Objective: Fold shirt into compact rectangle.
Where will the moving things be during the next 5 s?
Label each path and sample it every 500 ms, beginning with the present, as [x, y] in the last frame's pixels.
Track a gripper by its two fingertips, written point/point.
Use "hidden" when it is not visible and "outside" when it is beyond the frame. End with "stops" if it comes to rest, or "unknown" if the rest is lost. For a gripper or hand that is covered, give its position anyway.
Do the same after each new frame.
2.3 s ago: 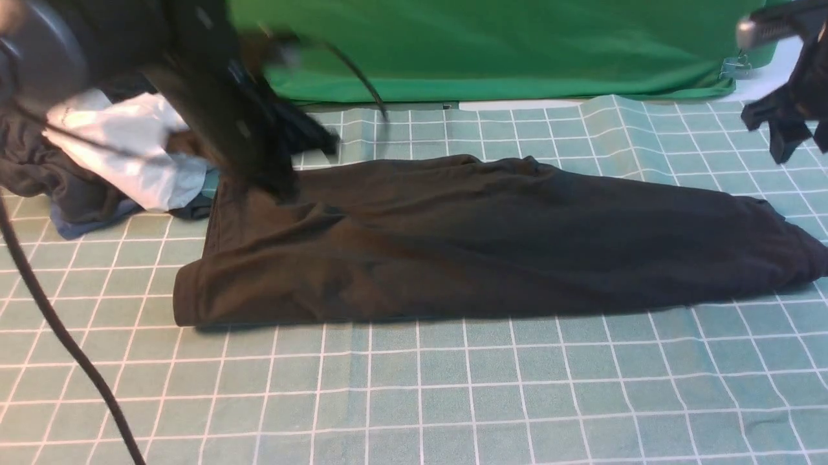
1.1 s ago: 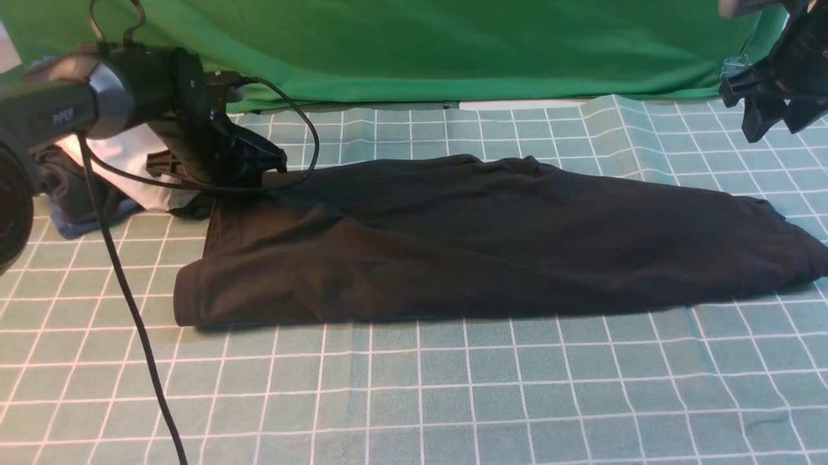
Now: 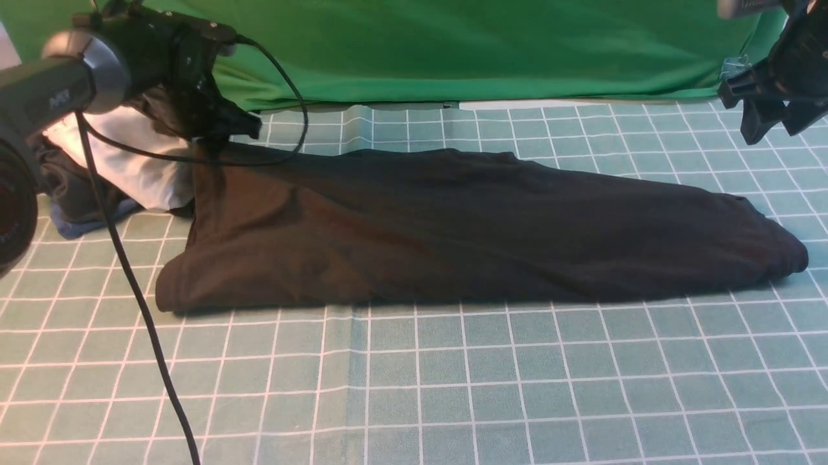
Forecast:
black shirt: [454, 232] [454, 232] [454, 232] [454, 232] [454, 232] [454, 232] [498, 233] [572, 230] [515, 227] [471, 230] [452, 235]
robot's left gripper: [190, 129]/[216, 136] [303, 133]/[305, 133] [355, 258]/[355, 258] [330, 226]/[330, 226] [312, 202]/[313, 202] [296, 266]/[297, 267] [298, 262]/[298, 262] [241, 250]/[242, 251] [144, 265]/[144, 265] [169, 264]/[170, 264] [170, 264]/[171, 263]
robot's right gripper: [752, 136]/[787, 127] [778, 125]/[783, 124] [712, 248]/[715, 247] [779, 226]/[793, 224] [763, 230]/[824, 231] [736, 246]/[772, 245] outside outside [657, 97]/[663, 97] [428, 137]/[434, 137] [331, 208]/[338, 207]

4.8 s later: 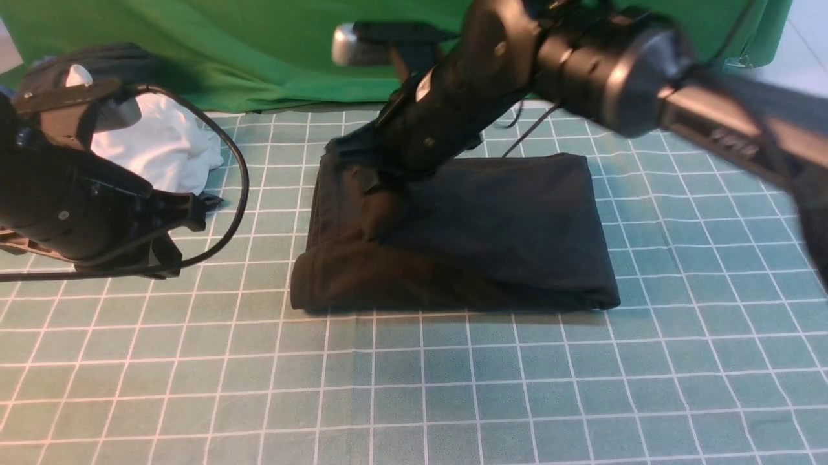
robot's left gripper: [170, 264]/[171, 264] [171, 263]/[172, 263] [202, 244]/[203, 244] [339, 230]/[339, 230] [337, 286]/[337, 286] [325, 251]/[326, 251] [214, 83]/[215, 83] [102, 279]/[103, 279] [115, 355]/[115, 355] [112, 350]/[114, 350] [105, 343]/[107, 344]
robot's right gripper: [361, 182]/[366, 181] [291, 226]/[330, 222] [432, 120]/[458, 107] [578, 185]/[580, 184] [562, 285]/[563, 285] [622, 252]/[624, 251] outside outside outside outside outside

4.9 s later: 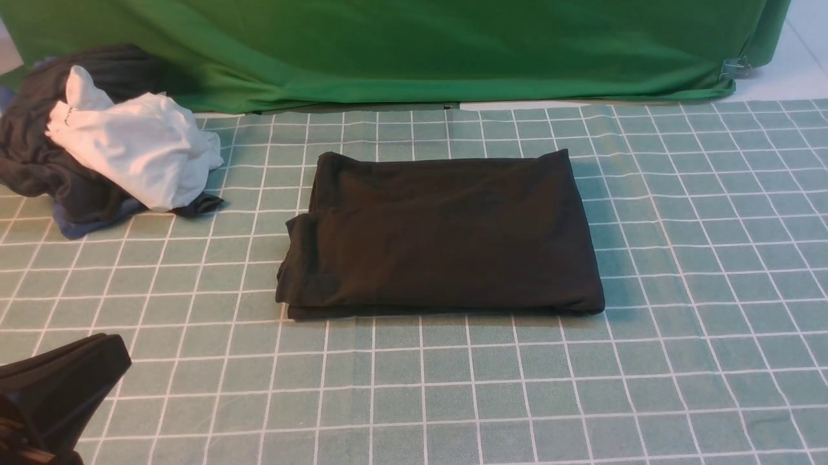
robot's left gripper: [112, 350]/[114, 350] [42, 345]/[44, 345] [58, 391]/[60, 391] stops

